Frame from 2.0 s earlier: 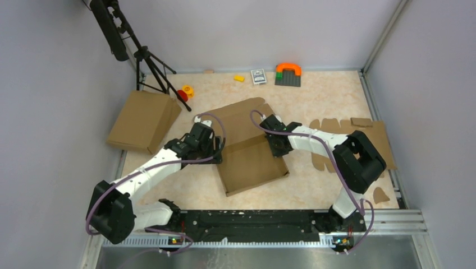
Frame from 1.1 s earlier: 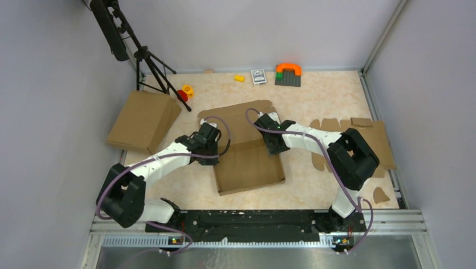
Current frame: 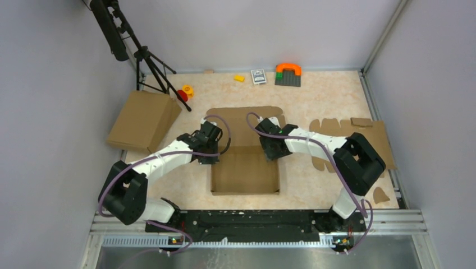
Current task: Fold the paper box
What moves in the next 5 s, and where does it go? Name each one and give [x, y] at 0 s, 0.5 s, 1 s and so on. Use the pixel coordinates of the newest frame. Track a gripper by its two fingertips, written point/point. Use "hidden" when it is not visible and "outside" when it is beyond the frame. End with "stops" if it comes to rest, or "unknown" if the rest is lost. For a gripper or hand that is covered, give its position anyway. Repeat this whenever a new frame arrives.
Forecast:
robot's left gripper: [214, 162]/[214, 162] [214, 162]/[214, 162] [214, 160]/[214, 160] [215, 161]/[215, 161] [217, 160]/[217, 160] [217, 162]/[223, 161] [209, 162]/[226, 160] [200, 153]/[220, 151] [191, 143]/[211, 138] [197, 139]/[214, 131] [199, 135]/[214, 126]
robot's right gripper: [272, 158]/[283, 154] [278, 164]/[280, 164] [275, 165]/[285, 162] [279, 173]/[287, 171] [279, 173]/[291, 170] [281, 169]/[297, 167] [283, 168]/[300, 167] [286, 165]/[302, 165] [286, 163]/[302, 163] [288, 128]/[303, 132] [283, 123]/[294, 129]

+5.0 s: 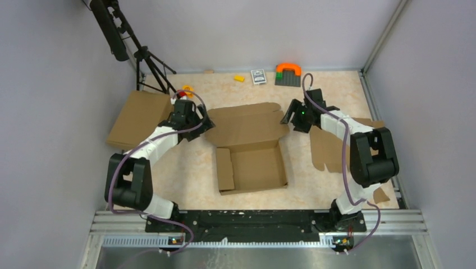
brown cardboard box with hinged lid: [249, 148] [250, 147] [251, 147] [251, 147] [251, 147] [252, 134] [251, 135] [253, 134] [251, 127] [249, 121] [247, 115]
robot's left gripper: [200, 134]/[214, 125] [211, 126]/[214, 124] [217, 122]/[219, 121] [214, 125]/[216, 124] [216, 123]/[216, 123] [216, 116]/[216, 116] [217, 124]/[217, 124] [219, 119]/[219, 119] [221, 110]/[222, 110] [205, 108]/[220, 106] [193, 96]/[210, 91]
robot's right gripper: [282, 122]/[294, 128] [277, 120]/[282, 123] [272, 113]/[276, 114] [276, 119]/[279, 119] [276, 118]/[276, 118] [278, 106]/[278, 106] [282, 110]/[284, 110] [281, 102]/[281, 102] [282, 92]/[282, 92] stops

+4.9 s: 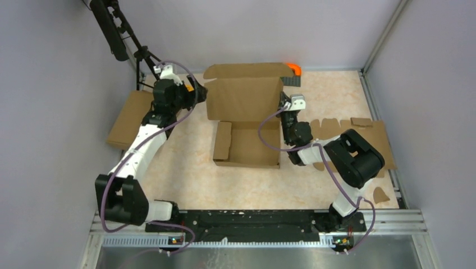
brown cardboard box with hinged lid: [247, 115] [246, 115] [245, 115] [246, 114] [250, 115] [254, 119] [254, 122] [254, 123] [250, 125] [247, 128] [246, 127]
robot's left gripper: [189, 96]/[206, 90] [196, 93]/[211, 89] [210, 87]/[210, 87] [211, 92]/[211, 92] [213, 97]/[213, 97] [216, 103]/[216, 103] [217, 108]/[217, 108] [217, 108]/[217, 108] [213, 102]/[213, 102] stops
robot's right gripper: [282, 91]/[282, 91] [281, 91]/[281, 91] [279, 92]/[279, 92] [277, 90]/[279, 90] [276, 93]/[281, 92] [281, 87]/[301, 85] [287, 96]/[302, 94] [286, 91]/[290, 90] [282, 96]/[282, 96] [280, 99]/[280, 99] [280, 100]/[280, 100]

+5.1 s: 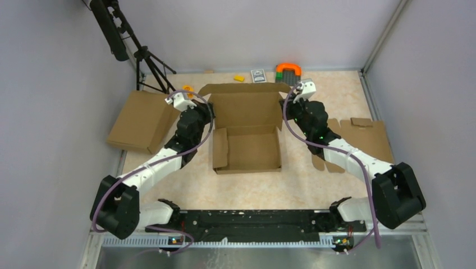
brown cardboard box with hinged lid: [246, 127] [246, 128] [246, 131] [246, 134] [245, 134] [245, 136] [246, 141] stops
robot's left gripper: [211, 103]/[211, 103] [212, 105]/[212, 105] [212, 114]/[212, 114] [214, 117]/[214, 117] [213, 120]/[213, 120] [215, 131]/[215, 131] [215, 138]/[215, 138] [214, 145]/[214, 145] [214, 145]/[214, 145] [213, 148]/[213, 148] [206, 156]/[214, 156]
robot's right gripper: [280, 100]/[280, 100] [281, 100]/[281, 100] [280, 104]/[280, 104] [281, 109]/[281, 109] [278, 108]/[278, 108] [277, 127]/[277, 127] [277, 137]/[280, 137] [270, 155]/[283, 151] [275, 161]/[287, 155] [258, 127]/[273, 122] [252, 145]/[264, 141]

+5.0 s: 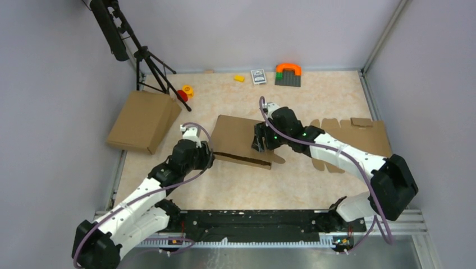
brown cardboard box with hinged lid: [243, 141] [243, 145] [243, 145] [243, 145] [244, 145] [245, 143] [247, 139] [249, 135] [251, 131] [252, 127] [258, 120]
robot's left gripper: [206, 157]/[214, 157] [195, 143]/[203, 142] [215, 134]/[215, 134] [217, 147]/[217, 147] [218, 152]/[218, 152] [224, 175]/[229, 174] [227, 173]/[231, 172] [229, 175]/[233, 174] [239, 166]/[242, 166] [251, 145]/[251, 145] [256, 131]/[256, 131]
robot's right gripper: [253, 146]/[264, 142] [255, 152]/[265, 148] [266, 148]/[267, 148] [269, 154]/[269, 154] [275, 125]/[278, 125] [255, 118]/[269, 116] [260, 126]/[264, 127] [267, 122]/[268, 124] [269, 120]/[270, 122] [270, 120]/[270, 121] [270, 128]/[271, 129]

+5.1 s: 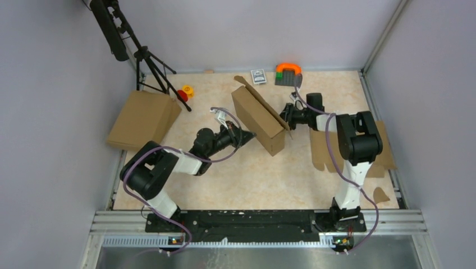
brown cardboard box with hinged lid: [260, 118] [257, 121] [262, 119] [258, 122] [254, 125] [253, 126] [254, 125] [256, 124] [258, 123] [259, 129] [259, 135]
robot's left gripper: [256, 133]/[256, 133] [255, 137]/[255, 137] [249, 134]/[251, 134] [253, 135]/[255, 135] [249, 137]/[253, 138] [246, 137]/[256, 137] [250, 134]/[262, 133] [250, 135]/[262, 134] [231, 127]/[244, 125] [246, 131]/[255, 129] [253, 139]/[262, 137]

